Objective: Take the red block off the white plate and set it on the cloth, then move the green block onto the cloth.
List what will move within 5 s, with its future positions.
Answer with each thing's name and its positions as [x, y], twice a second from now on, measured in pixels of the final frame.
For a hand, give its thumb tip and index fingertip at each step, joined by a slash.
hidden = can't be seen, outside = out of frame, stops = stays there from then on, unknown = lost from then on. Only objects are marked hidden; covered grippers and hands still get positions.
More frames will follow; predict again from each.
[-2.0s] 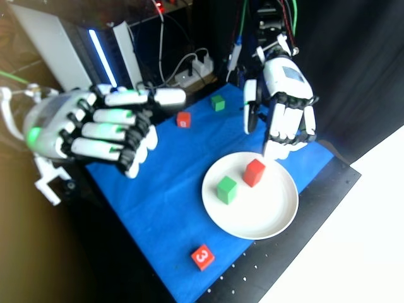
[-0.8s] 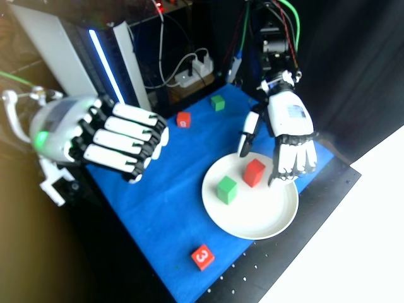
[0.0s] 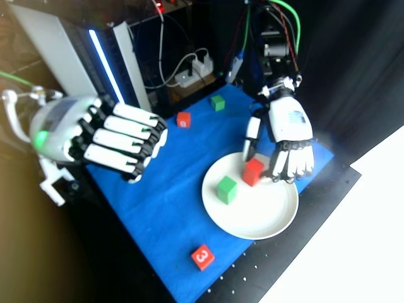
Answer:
red rectangular block: [252, 172] [250, 171] [250, 171] [249, 171] [249, 171] [250, 171] [250, 171] [250, 171] [253, 168] [263, 145] [245, 116]
right robot hand: [246, 161]/[262, 177] [256, 162]/[263, 166] [247, 159]/[269, 180] [241, 160]/[266, 186] [242, 162]/[261, 186] [245, 163]/[260, 187] [238, 162]/[257, 186] [239, 164]/[253, 185] [242, 166]/[249, 179] [250, 148]/[257, 155] [233, 120]/[239, 125]

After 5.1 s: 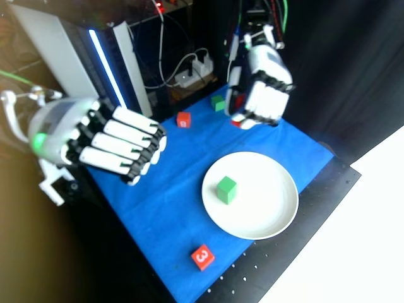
red rectangular block: [239, 110] [226, 109] [234, 118] [241, 125] stops
left robot hand: [150, 138]/[162, 149] [150, 137]/[163, 146] [151, 137]/[164, 147] [156, 139]/[170, 149] [182, 150]/[199, 158] [208, 161]/[227, 168] [221, 175]/[243, 181] [224, 180]/[254, 189] [224, 182]/[257, 193] [224, 182]/[254, 194] [225, 180]/[248, 192]
right robot hand: [228, 114]/[234, 119] [217, 113]/[222, 119] [207, 107]/[224, 126] [203, 103]/[229, 131] [220, 103]/[243, 124] [237, 102]/[258, 117] [237, 101]/[258, 117] [236, 99]/[258, 116] stops

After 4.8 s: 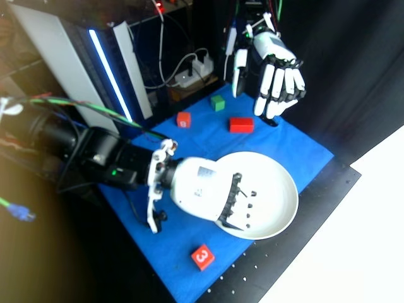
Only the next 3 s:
green rectangular block: hidden hidden hidden hidden [170, 160] [199, 157] [199, 157]
left robot hand: [224, 182]/[247, 194] [226, 176]/[249, 188] [207, 145]/[223, 150] [183, 147]/[200, 153] [169, 149]/[184, 157] [174, 143]/[191, 151] [162, 128]/[179, 138]
right robot hand: [235, 96]/[257, 114] [239, 98]/[259, 114] [244, 93]/[265, 109] [244, 92]/[266, 106] [244, 90]/[264, 104] [244, 90]/[265, 104] [246, 82]/[271, 95]

